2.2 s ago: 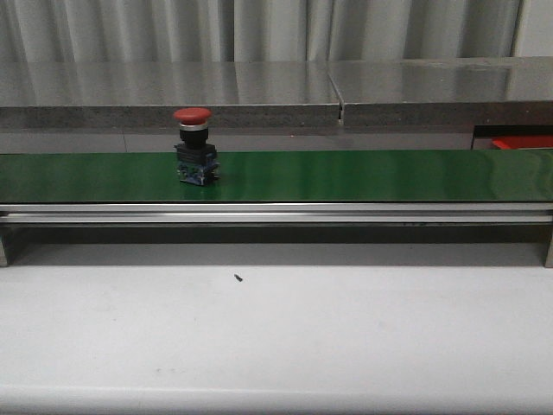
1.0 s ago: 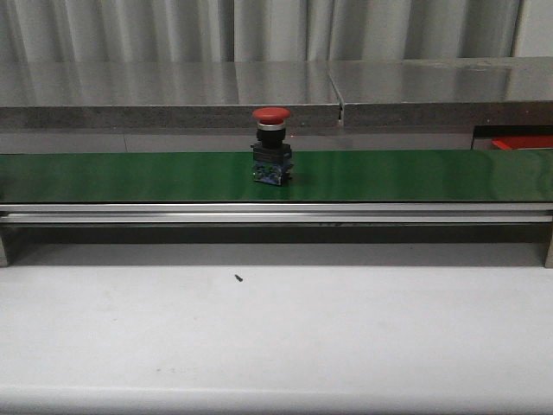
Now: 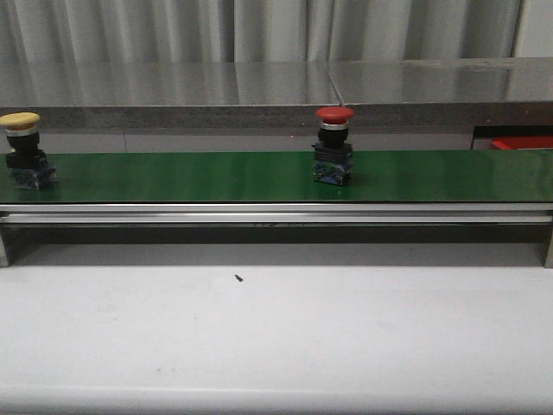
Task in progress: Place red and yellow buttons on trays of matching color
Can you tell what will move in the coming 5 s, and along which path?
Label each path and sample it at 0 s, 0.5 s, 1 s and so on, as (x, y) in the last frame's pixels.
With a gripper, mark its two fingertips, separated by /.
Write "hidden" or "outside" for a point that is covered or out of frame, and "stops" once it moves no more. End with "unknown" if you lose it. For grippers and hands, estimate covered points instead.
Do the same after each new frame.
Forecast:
red mushroom push button: (334, 146) (365, 146) (397, 145) (429, 145) (462, 144) (502, 109) (543, 66) hidden hidden hidden hidden
yellow mushroom push button: (28, 151) (58, 151) (88, 151) (119, 150) (149, 150) (182, 150) (214, 150) (246, 149) (277, 149) (309, 149) (340, 148)
robot's right gripper: outside outside outside outside (483, 106)/(535, 107) (473, 139)/(500, 139) (528, 50)/outside outside outside outside outside

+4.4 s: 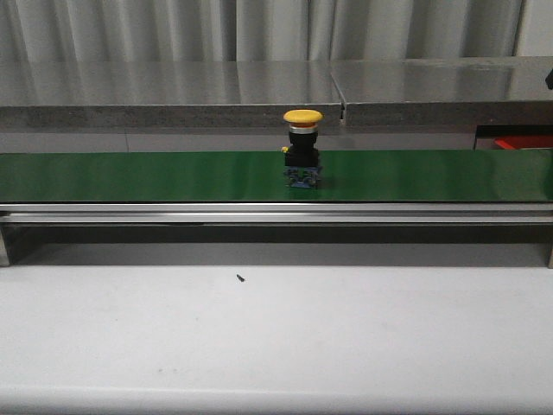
yellow mushroom push button: (302, 149) (334, 148) (365, 148) (395, 148) (425, 148) (458, 148) (495, 147) (521, 148) (543, 150) hidden hidden
robot's right gripper: outside outside outside outside outside outside outside (544, 127)/outside (538, 144)/outside outside outside

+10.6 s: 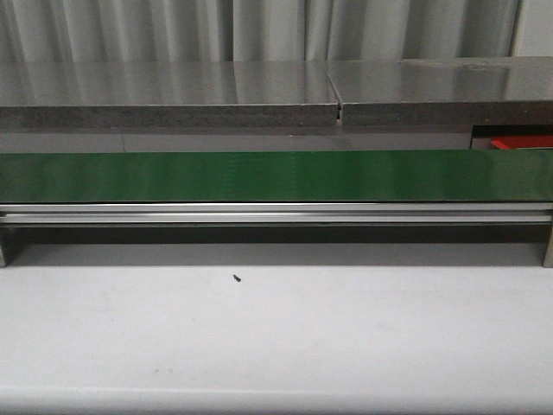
red mushroom push button: hidden hidden hidden hidden hidden (2, 163) (7, 152) (30, 147) (60, 147) (96, 146) (130, 146)

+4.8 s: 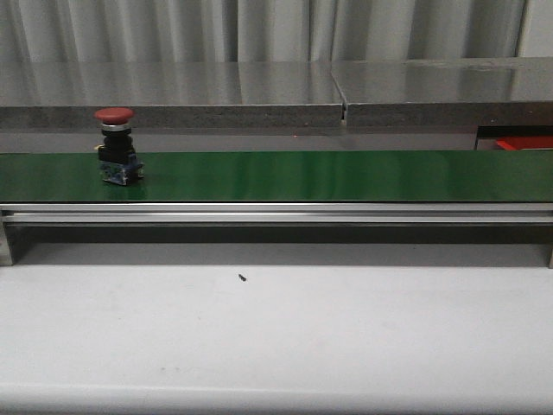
red mushroom push button: (118, 146) (148, 146) (178, 146) (210, 146) (243, 146) (276, 146) (309, 145) (340, 145) (372, 145) (406, 144) (440, 144)
yellow mushroom push button: hidden hidden hidden hidden (3, 150) (25, 149) (51, 147) (80, 147) (110, 146) (142, 146) (174, 146)
robot's right gripper: outside outside outside outside outside outside outside outside outside (528, 98)/outside (448, 133)/(495, 132)

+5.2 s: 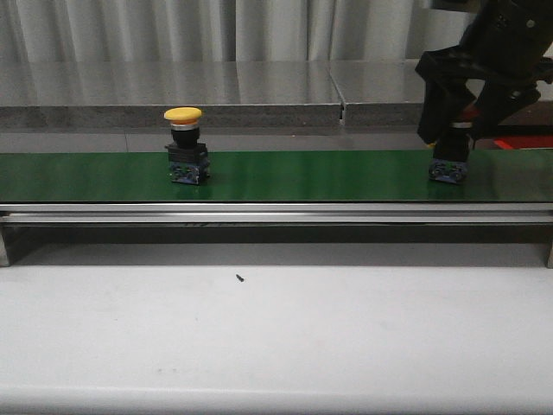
yellow mushroom push button: (187, 146) (218, 146) (250, 145) (284, 145) (314, 145) (344, 145) (376, 144) (410, 144) (447, 144) (479, 142) (493, 139)
robot's right gripper: (441, 137)/(482, 137) (520, 61)/(551, 63) outside outside outside outside outside outside (495, 112)/(537, 113) (464, 138)/(500, 137) (533, 84)/outside

